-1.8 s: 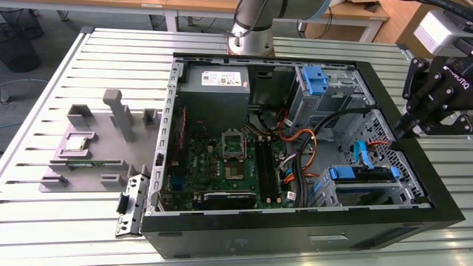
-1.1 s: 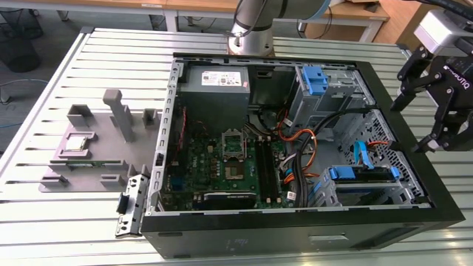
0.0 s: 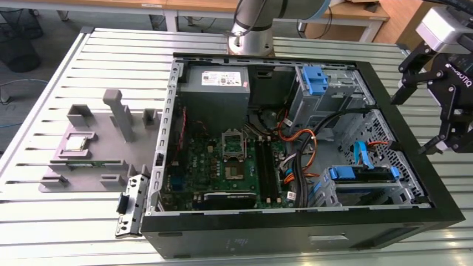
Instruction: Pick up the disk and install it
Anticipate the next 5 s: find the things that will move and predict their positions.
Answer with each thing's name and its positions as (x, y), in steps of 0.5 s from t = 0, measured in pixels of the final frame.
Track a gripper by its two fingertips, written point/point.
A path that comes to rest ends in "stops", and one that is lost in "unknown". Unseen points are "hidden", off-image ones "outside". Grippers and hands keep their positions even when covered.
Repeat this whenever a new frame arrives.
gripper: (396, 104)/(422, 150) (396, 104)/(422, 150) (396, 105)/(422, 150) (396, 109)/(418, 148) (396, 113)/(415, 145) (397, 115)/(413, 144) (397, 114)/(413, 143) (396, 112)/(415, 145) (396, 112)/(415, 145) (396, 110)/(417, 146) (396, 108)/(418, 147)

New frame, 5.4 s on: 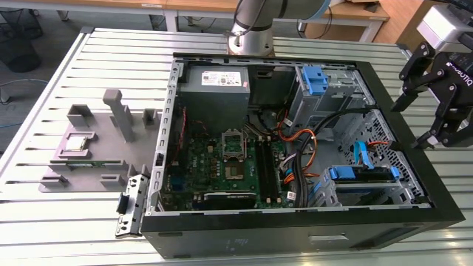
gripper: (396, 109)/(418, 147) (396, 112)/(414, 144) (397, 115)/(412, 143) (395, 117)/(410, 145) (393, 119)/(408, 146) (390, 121)/(405, 148) (390, 121)/(404, 148) (389, 123)/(403, 149) (389, 123)/(403, 150) (386, 126)/(399, 153) (386, 126)/(399, 153)

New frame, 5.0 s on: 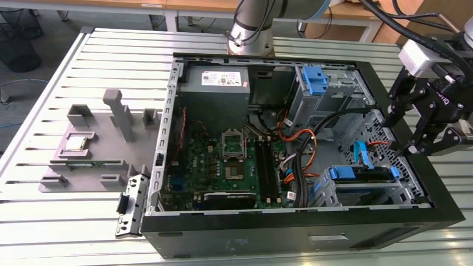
gripper: (386, 126)/(399, 153) (386, 127)/(399, 153) (387, 132)/(396, 149) (388, 135)/(394, 147) (387, 135)/(393, 147) (388, 136)/(394, 148) (388, 137)/(394, 149) (388, 137)/(394, 149) (389, 139)/(393, 147) stops

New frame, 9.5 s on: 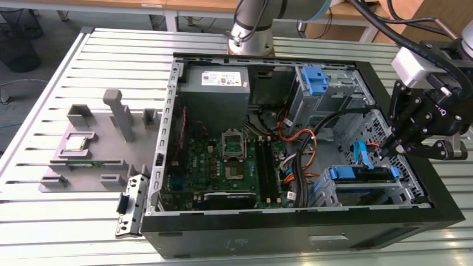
gripper: (385, 148)/(387, 152) (386, 152)/(388, 156) (385, 155)/(387, 159) (385, 155)/(386, 159) (385, 155)/(386, 159) (385, 155)/(386, 159) (385, 156)/(387, 160) (385, 157)/(387, 161) (383, 159)/(384, 163) (381, 160)/(383, 164) (379, 162)/(381, 166)

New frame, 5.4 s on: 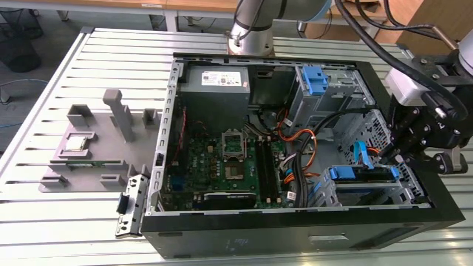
gripper: (385, 157)/(387, 161) (386, 155)/(388, 159) (387, 154)/(389, 158) (389, 153)/(391, 157) (390, 151)/(392, 155) (392, 150)/(394, 154) (393, 149)/(395, 153) stops

